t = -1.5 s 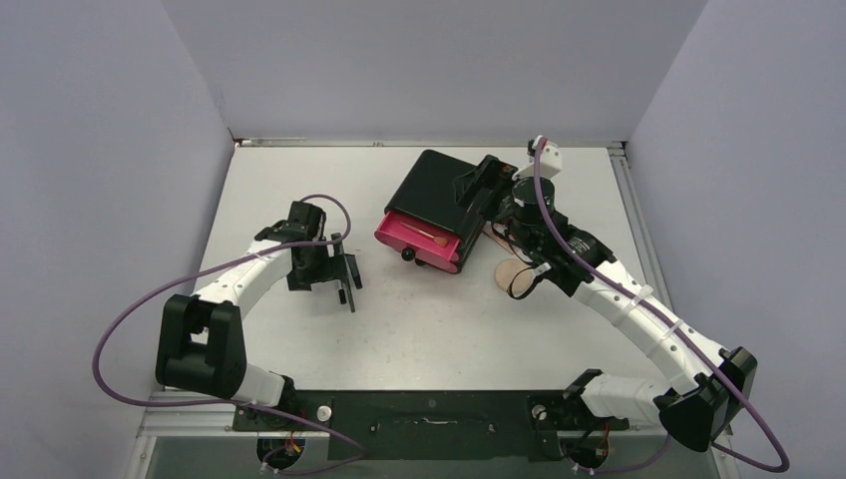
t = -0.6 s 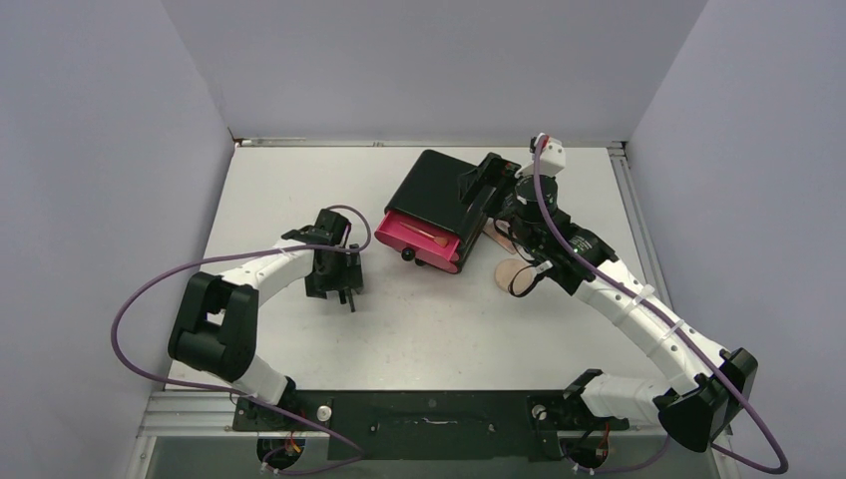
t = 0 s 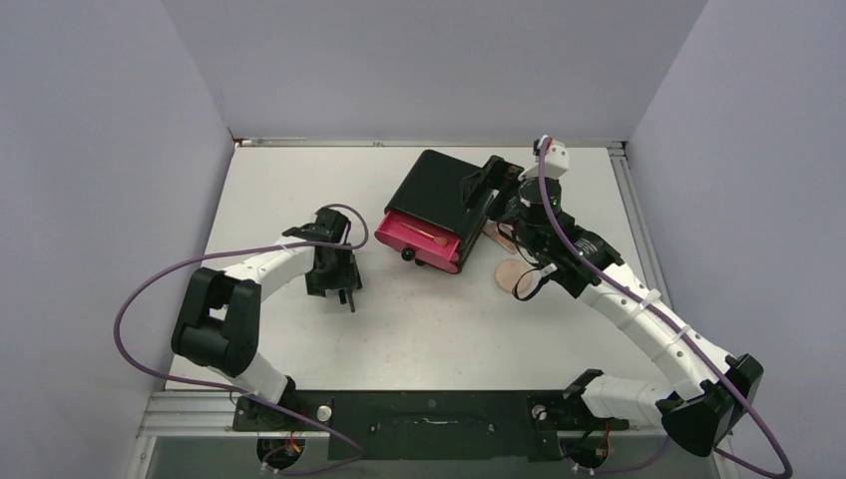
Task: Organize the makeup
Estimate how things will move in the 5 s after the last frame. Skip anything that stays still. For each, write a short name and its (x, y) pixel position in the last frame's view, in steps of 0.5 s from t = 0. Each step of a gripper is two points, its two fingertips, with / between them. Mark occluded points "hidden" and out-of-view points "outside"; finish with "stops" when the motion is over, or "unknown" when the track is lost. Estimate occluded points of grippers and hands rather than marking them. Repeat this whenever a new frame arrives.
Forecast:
clear lip gloss with black cap: (340, 287) (337, 287) (335, 287) (336, 283) (352, 262) (373, 254) (382, 252) stops
robot's left gripper: (326, 294)/(349, 290) (325, 293)/(341, 288) (331, 294)/(338, 292) (335, 290)/(339, 289) (346, 269)/(349, 268) (373, 259)/(376, 260) (383, 257)/(385, 258) stops
robot's right gripper: (464, 180)/(503, 192) (465, 180)/(504, 192) (465, 181)/(504, 192) (465, 182)/(504, 193) (444, 187)/(479, 191) (422, 205)/(448, 205) (410, 213)/(430, 212) (398, 220)/(414, 218) (380, 235)/(391, 232) (379, 240)/(389, 238) (382, 241)/(386, 239)

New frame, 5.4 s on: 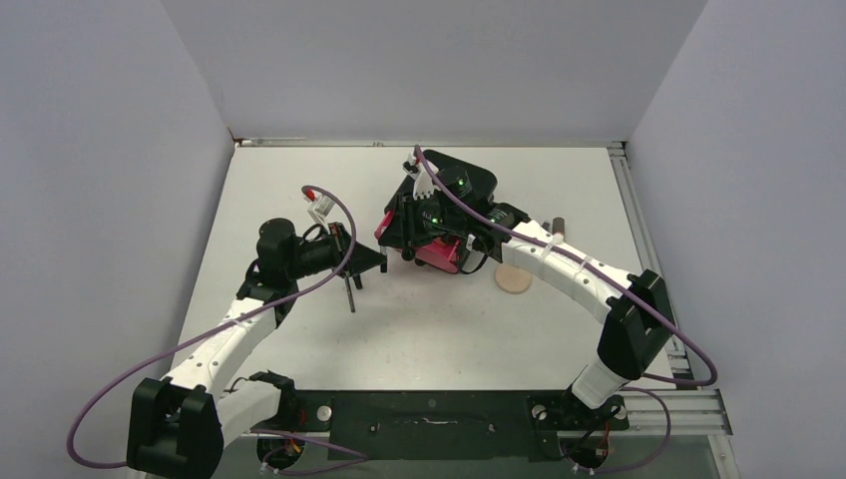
clear lip gloss with black cap: (383, 250) (383, 251) (385, 251) (385, 251) (386, 248) (396, 233) (413, 216) (423, 222) (425, 230) (423, 233) (422, 236)
robot's left gripper: (384, 256)/(386, 256) (384, 257)/(386, 258) (385, 257)/(386, 257) (385, 257)/(386, 258) (385, 258)/(387, 258) (364, 258)/(382, 259) (331, 257)/(361, 251) (322, 263)/(354, 254) stops
robot's right gripper: (379, 242)/(387, 240) (379, 241)/(387, 239) (379, 240)/(386, 238) (378, 239)/(385, 238) (380, 239)/(384, 238) (388, 230)/(392, 229) (406, 195)/(411, 193) (415, 215)/(420, 212) (418, 222)/(422, 219) (414, 225)/(418, 221) (414, 228)/(420, 222)

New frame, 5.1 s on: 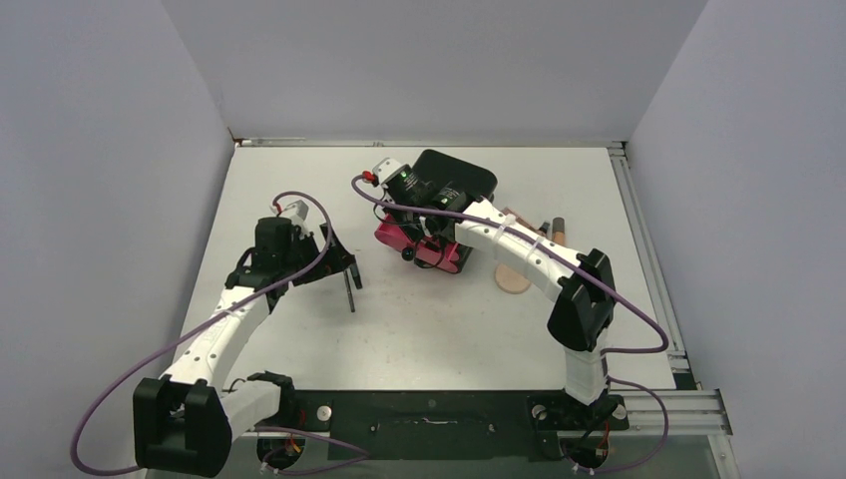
thin dark makeup pencil: (349, 286) (349, 286) (349, 286) (348, 286) (341, 287) (338, 287) (337, 287) (337, 287) (337, 284) (333, 257) (346, 239)
robot's left gripper: (322, 270)/(353, 259) (321, 282)/(349, 271) (325, 289)/(351, 281) (325, 300)/(350, 295) (330, 299)/(344, 297) (333, 302)/(339, 301) (332, 303)/(339, 302) (334, 304)/(338, 304) (334, 299)/(337, 298) (330, 277)/(333, 277) (354, 259)/(357, 259)
robot's right gripper: (412, 228)/(420, 221) (401, 225)/(411, 217) (393, 217)/(416, 210) (399, 210)/(423, 207) (398, 216)/(422, 213) (397, 218)/(420, 216) (396, 218)/(419, 215) (397, 217)/(420, 214) (397, 217)/(421, 214) (404, 212)/(427, 212) (413, 202)/(434, 204)

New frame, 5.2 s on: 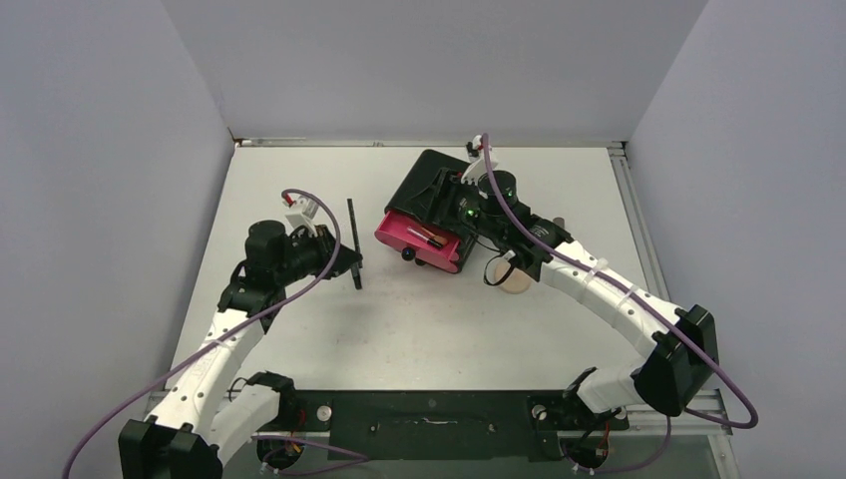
thin dark makeup pencil: (354, 234) (362, 234) (370, 234) (376, 235) (377, 235) (379, 236) (379, 236) (385, 230) (401, 221) (411, 222) (412, 230)
robot's left gripper: (358, 254)/(361, 255) (372, 256)/(374, 256) (376, 256)/(378, 256) (378, 256)/(379, 257) (378, 257)/(380, 257) (378, 257)/(380, 258) (373, 257)/(382, 258) (353, 246)/(374, 250) (327, 251)/(356, 247) stops
robot's right gripper: (407, 203)/(426, 205) (380, 222)/(394, 221) (373, 230)/(382, 228) (372, 233)/(379, 232) (373, 233)/(377, 232) (373, 234)/(377, 233) (375, 235)/(378, 235) (378, 231)/(381, 230) (398, 213)/(401, 213) (394, 205)/(398, 203) (407, 217)/(411, 214)

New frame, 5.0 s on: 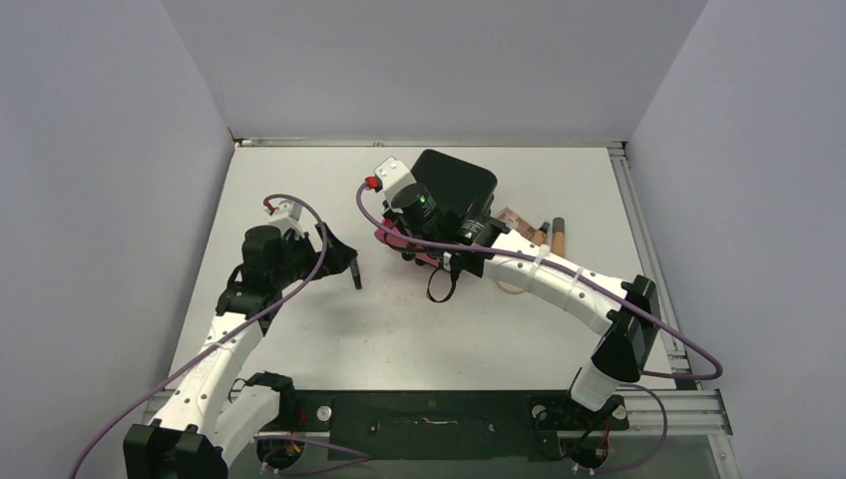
robot's left gripper: (324, 257)/(355, 251) (324, 258)/(355, 251) (325, 259)/(356, 252) (326, 259)/(356, 253) (326, 260)/(356, 253) (319, 264)/(351, 255) (316, 272)/(348, 261) (324, 290)/(352, 279) (330, 291)/(357, 282) (335, 286)/(355, 277) (337, 285)/(348, 281)
robot's right gripper: (407, 218)/(411, 214) (414, 216)/(418, 213) (418, 226)/(421, 223) (418, 229)/(422, 225) (416, 231)/(421, 227) (419, 226)/(432, 215) (413, 228)/(441, 214) (411, 222)/(440, 211) (413, 219)/(443, 208) (409, 225)/(438, 215) (408, 226)/(437, 216)

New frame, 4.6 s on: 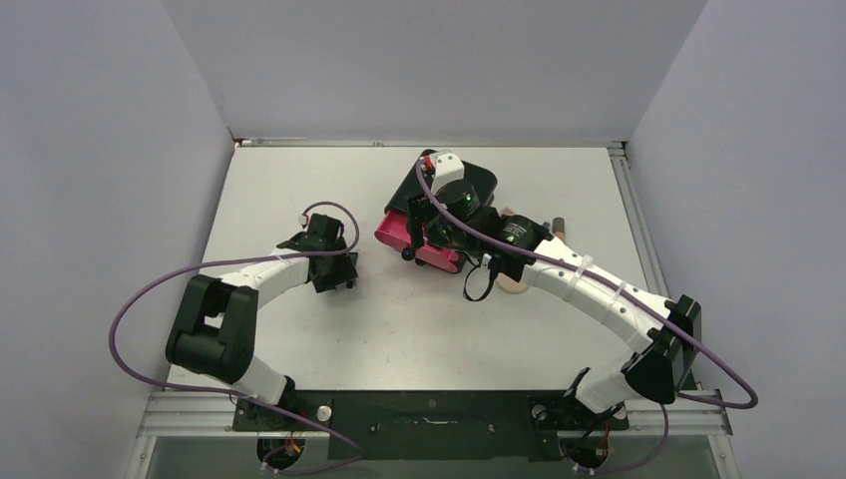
black cosmetic tube: (352, 270) (354, 272) (355, 274) (354, 274) (356, 273) (354, 270) (350, 268) (343, 266) (340, 252) (345, 239) (355, 222)
robot's left gripper: (336, 285)/(353, 278) (337, 285)/(348, 281) (322, 280)/(347, 273) (337, 264)/(359, 260) (344, 272)/(364, 268) (341, 281)/(359, 279) (343, 285)/(351, 284) (341, 281)/(345, 281) (335, 260)/(339, 260) (344, 258)/(348, 258) (360, 242)/(363, 242)

